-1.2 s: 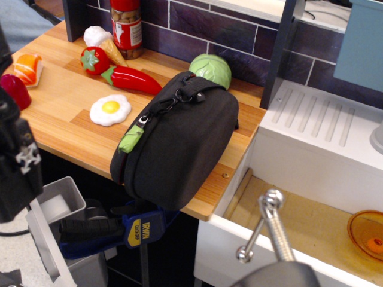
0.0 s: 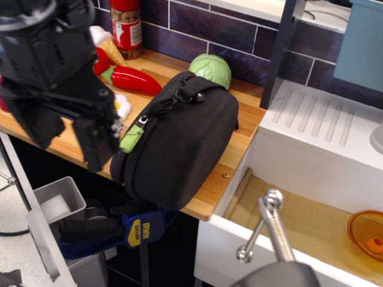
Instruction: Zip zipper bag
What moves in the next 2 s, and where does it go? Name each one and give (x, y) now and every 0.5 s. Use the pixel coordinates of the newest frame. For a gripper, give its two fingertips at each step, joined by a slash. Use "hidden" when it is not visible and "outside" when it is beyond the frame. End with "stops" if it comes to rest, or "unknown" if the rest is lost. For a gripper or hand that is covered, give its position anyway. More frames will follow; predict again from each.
black robot gripper: (45, 148)/(96, 170) (78, 147)/(125, 174) (95, 143)/(139, 165) (108, 149)/(136, 163) (104, 172)/(117, 179)

